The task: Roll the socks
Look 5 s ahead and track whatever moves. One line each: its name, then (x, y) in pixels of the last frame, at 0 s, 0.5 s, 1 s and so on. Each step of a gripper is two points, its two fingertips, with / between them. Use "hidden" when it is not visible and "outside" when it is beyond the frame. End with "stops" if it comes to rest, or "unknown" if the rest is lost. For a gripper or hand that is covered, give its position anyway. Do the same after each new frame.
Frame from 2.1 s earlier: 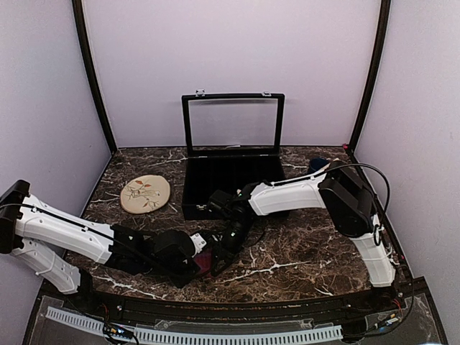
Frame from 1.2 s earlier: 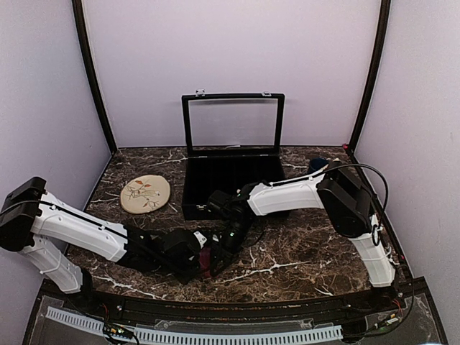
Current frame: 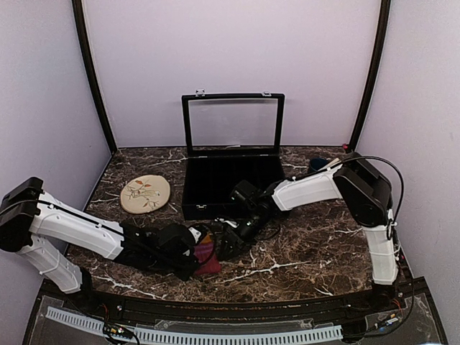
robot's left gripper: (194, 264)/(197, 265) (195, 264)/(197, 266) (198, 266)/(200, 266) (199, 271)/(201, 271) (198, 274)/(199, 274) stops
robot's right gripper: (220, 259)/(225, 259) (232, 248)/(237, 246) (229, 270)/(232, 260) (220, 276)/(222, 265) (216, 278)/(216, 267) (217, 284)/(217, 273) (215, 285)/(215, 274) (215, 280)/(214, 269) (219, 278)/(219, 267) (223, 278)/(223, 267) (230, 281)/(230, 281)

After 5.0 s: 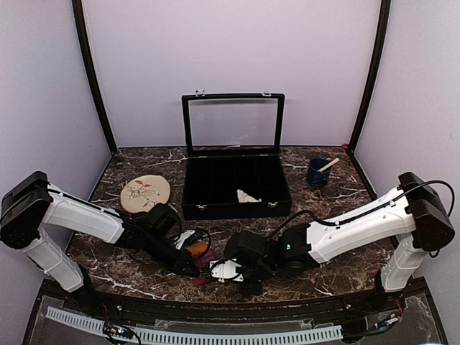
magenta, purple and orange socks: (201, 262) (202, 263) (203, 263) (204, 264) (204, 264) (202, 264) (202, 263) (204, 263) (205, 264) (208, 265) (214, 267)
robot's left gripper: (197, 275)/(198, 275) (198, 275)/(199, 276) (200, 277)/(201, 277) (200, 277)/(201, 278) (191, 269)/(196, 270) (179, 255)/(184, 256) (180, 266)/(186, 270) (190, 269)/(196, 277) (196, 270)/(201, 280) (200, 270)/(205, 281) (206, 272)/(210, 282)
robot's right gripper: (230, 281)/(230, 281) (224, 290)/(225, 273) (221, 285)/(221, 271) (221, 280)/(221, 279) (222, 281)/(222, 281) (215, 279)/(215, 279) (214, 275)/(214, 275) (216, 278)/(216, 278) (217, 278)/(217, 277) (219, 277)/(219, 277) (221, 277)/(222, 276)

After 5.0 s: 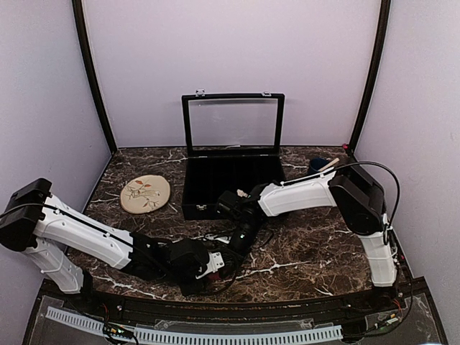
magenta, purple and orange socks: (214, 267) (217, 266) (217, 265) (213, 267) (207, 271) (206, 272) (204, 273) (201, 273) stops
robot's left gripper: (206, 272)/(210, 282) (210, 275)/(211, 278) (210, 274)/(211, 276) (206, 281)/(207, 282) (201, 284)/(202, 285) (202, 285)/(203, 286) (203, 287)/(203, 287) (199, 290)/(200, 290) stops
robot's right gripper: (222, 277)/(222, 276) (224, 275)/(224, 275) (223, 272)/(227, 269) (227, 265)/(232, 262) (234, 257)/(240, 253) (231, 269)/(237, 259) (219, 294)/(220, 278) (214, 292)/(214, 276) (211, 294)/(210, 279) (211, 294)/(210, 282) (208, 289)/(207, 280)

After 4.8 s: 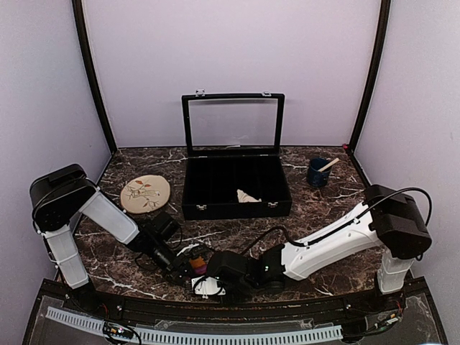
magenta, purple and orange socks: (200, 274) (198, 272) (196, 271) (205, 269) (221, 268) (222, 269) (223, 271) (226, 273) (230, 273) (233, 274) (238, 274)
robot's left gripper: (199, 290)/(199, 289) (197, 287)/(198, 287) (197, 274)/(200, 272) (191, 250)/(198, 251) (183, 246)/(192, 249) (194, 263)/(202, 273) (206, 272)/(212, 288) (217, 271)/(221, 289) (225, 274)/(227, 287) (224, 276)/(226, 287) (227, 278)/(229, 285)
robot's right gripper: (211, 291)/(210, 280) (206, 285)/(206, 284) (208, 282)/(208, 281) (219, 280)/(219, 279) (232, 280)/(233, 278) (229, 279)/(230, 278) (231, 283)/(232, 282) (232, 284)/(233, 284) (234, 284)/(234, 283) (235, 282)/(236, 282) (238, 281)/(238, 280)

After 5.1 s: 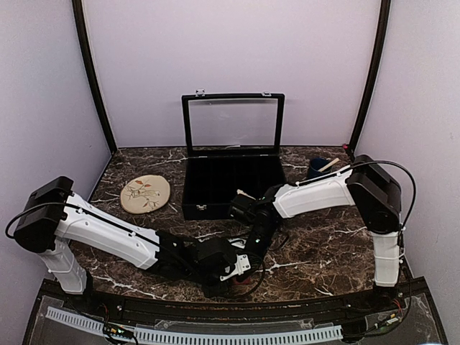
magenta, purple and orange socks: (239, 275) (239, 275) (238, 277) (227, 277) (226, 278) (224, 278) (222, 279) (220, 281) (219, 281) (218, 281) (216, 279)
robot's left gripper: (228, 279)/(230, 284) (230, 282)/(230, 284) (236, 287)/(237, 289) (224, 287)/(226, 288) (222, 288)/(224, 289) (220, 289)/(222, 290) (221, 290)/(222, 291) (220, 293)/(221, 294) (218, 294)/(219, 294) (218, 293)/(218, 294) (212, 287)/(216, 289)
robot's right gripper: (239, 280)/(239, 280) (239, 280)/(240, 279) (238, 280)/(242, 275) (236, 277)/(241, 272) (236, 269)/(242, 262) (247, 257)/(253, 247) (242, 282)/(245, 267) (236, 292)/(236, 275) (232, 295)/(230, 280) (230, 291)/(230, 287) (229, 289)/(229, 287)

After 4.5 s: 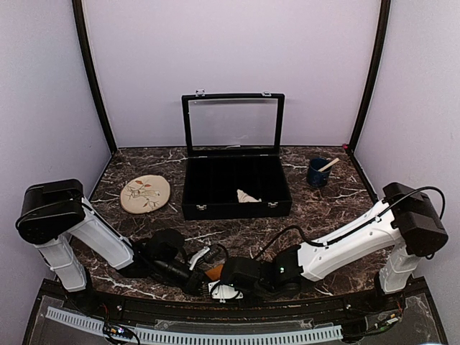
magenta, purple and orange socks: (218, 281) (216, 279) (213, 277) (210, 274) (209, 273) (210, 274) (212, 275) (216, 276) (226, 279) stops
robot's left gripper: (218, 293)/(218, 294) (212, 287)/(216, 289) (191, 276)/(199, 280) (176, 270)/(185, 275) (187, 271)/(196, 282) (196, 274)/(204, 289) (204, 276)/(210, 289) (210, 279)/(214, 289) (221, 285)/(222, 288) (227, 288)/(229, 291) (224, 284)/(226, 286)
robot's right gripper: (230, 291)/(230, 287) (229, 289)/(229, 287) (224, 284)/(224, 282) (219, 282)/(219, 281) (219, 282)/(219, 281) (220, 284)/(220, 283) (220, 286)/(221, 285) (222, 285)/(223, 284) (229, 285)/(230, 284) (235, 285)/(238, 281) (239, 280)/(242, 274)

